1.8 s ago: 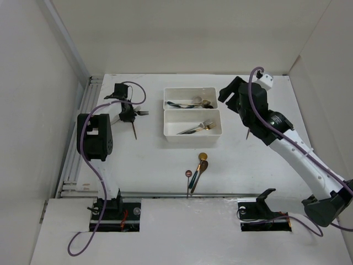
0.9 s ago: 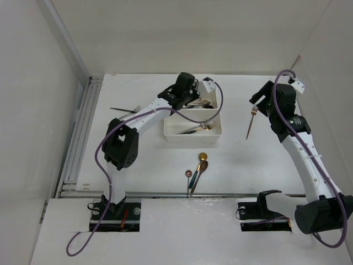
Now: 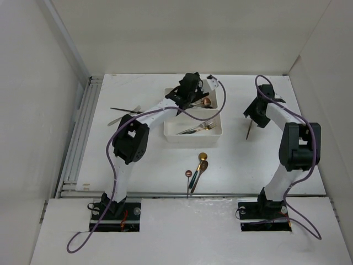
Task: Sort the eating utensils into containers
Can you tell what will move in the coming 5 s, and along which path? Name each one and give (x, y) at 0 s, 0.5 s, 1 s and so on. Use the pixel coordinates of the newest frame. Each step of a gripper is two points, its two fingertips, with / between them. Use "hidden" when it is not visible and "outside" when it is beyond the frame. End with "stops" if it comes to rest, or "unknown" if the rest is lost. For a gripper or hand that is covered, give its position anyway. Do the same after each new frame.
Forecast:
black fork: (126, 110) (132, 112) (134, 112) (134, 112) (134, 112) (134, 112) (134, 112) (134, 112) (130, 109) (133, 88) (181, 113)
copper fork: (251, 123) (251, 123) (252, 111) (220, 100) (189, 114) (188, 125) (193, 128) (197, 130) stops
left gripper: (192, 104)/(208, 94) (145, 83)/(159, 82) (128, 103)/(139, 95) (122, 118)/(132, 104) (123, 113)/(133, 99) (123, 108)/(133, 94) (127, 111)/(135, 102) (131, 113)/(136, 108) (124, 112)/(128, 108) (124, 95)/(128, 90) (171, 118)/(174, 114)
right gripper: (245, 115)/(261, 126) (246, 117)/(257, 123) (252, 106)/(258, 110) (226, 96)/(229, 100) (192, 112)/(195, 117) (191, 120)/(194, 128) (195, 109)/(201, 122) (201, 97)/(209, 115) (215, 93)/(223, 114) (231, 92)/(239, 117) (252, 98)/(257, 122)

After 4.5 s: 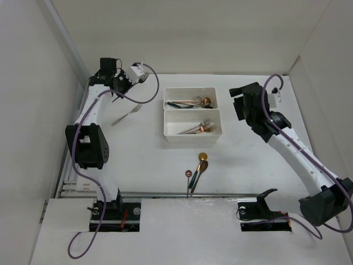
black fork: (131, 87) (179, 112) (193, 128) (193, 132) stops
silver fork: (127, 115) (127, 114) hidden (127, 114) (127, 114) (130, 99) (150, 91) (172, 113) (191, 132) stops
left gripper: (122, 94)/(126, 89) (169, 117)/(172, 113) (180, 109)/(191, 96) (142, 104)/(153, 87) (125, 114)/(134, 100) (127, 103)/(132, 96) (147, 92)/(152, 86) (171, 104)/(181, 95) (191, 112)/(206, 95) (183, 167)/(199, 150) (190, 182)/(201, 166)
right gripper: (231, 92)/(238, 116) (251, 97)/(257, 122) (253, 100)/(259, 121) (241, 99)/(249, 113) (236, 96)/(244, 108) (236, 95)/(244, 107) (239, 96)/(248, 108) (245, 100)/(253, 113) (250, 104)/(259, 116) (250, 115)/(258, 128) (262, 125)/(269, 139)

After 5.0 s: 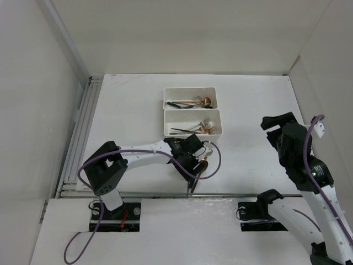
small copper spoon: (188, 183) (188, 178) (187, 173) (185, 175) (183, 177) (183, 177) (182, 176) (183, 176) hidden (190, 102) (190, 102)
left gripper: (190, 182)/(201, 166) (189, 177)/(202, 163) (188, 171)/(202, 160) (185, 172)/(199, 160) (180, 172)/(192, 168) (178, 173)/(188, 174) (179, 174)/(185, 176) (180, 176)/(184, 177) (186, 149)/(189, 149) (187, 119)/(191, 118) (189, 105)/(200, 97)
right gripper: (262, 125)/(269, 140) (265, 127)/(272, 141) (268, 128)/(275, 142) (269, 129)/(276, 142) (270, 129)/(277, 143) (272, 131)/(277, 144) (276, 134)/(282, 147) (277, 134)/(283, 147) (265, 124)/(271, 135) (256, 113)/(263, 122) (256, 107)/(263, 115)

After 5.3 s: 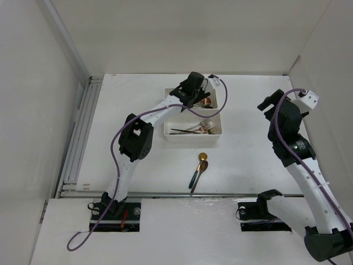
gold spoon with green handle: (197, 169) (197, 169) (197, 169) (197, 170) (197, 171) (201, 90) (195, 96) (189, 102) stops
brown wooden spoon: (199, 176) (199, 176) (201, 176) (213, 185) (221, 196) stops
left gripper: (190, 107)/(210, 94) (197, 121)/(215, 105) (196, 177)/(213, 168) (196, 175)/(206, 168) (200, 159)/(204, 155) (197, 108)/(201, 105) (193, 103)/(204, 97) (192, 105)/(209, 95) (204, 150)/(226, 141) (219, 186)/(240, 181) (229, 197)/(244, 193)
right gripper: (259, 108)/(265, 116) (264, 114)/(272, 123) (269, 126)/(277, 135) (273, 130)/(280, 139) (274, 128)/(280, 137) (269, 123)/(276, 132) (260, 126)/(268, 134) (250, 129)/(260, 136) (274, 122)/(283, 135) (280, 134)/(289, 148) (282, 142)/(291, 155)

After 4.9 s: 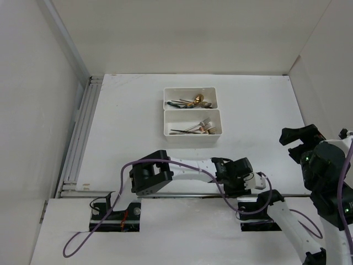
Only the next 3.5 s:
brown wooden spoon: (221, 196) (222, 194) (224, 181) (226, 165) hidden (195, 103) stops
left gripper: (228, 197)/(245, 193) (230, 196)/(239, 193) (230, 185)/(235, 182) (219, 149)/(223, 144) (196, 102)/(202, 97) (192, 104)/(210, 100) (146, 58)/(175, 72) (71, 63)/(109, 66)
right gripper: (281, 141)/(290, 155) (283, 144)/(292, 157) (284, 144)/(293, 157) (277, 132)/(285, 144) (258, 104)/(267, 113) (252, 94)/(261, 104) (254, 90)/(263, 97) (255, 87)/(263, 93)

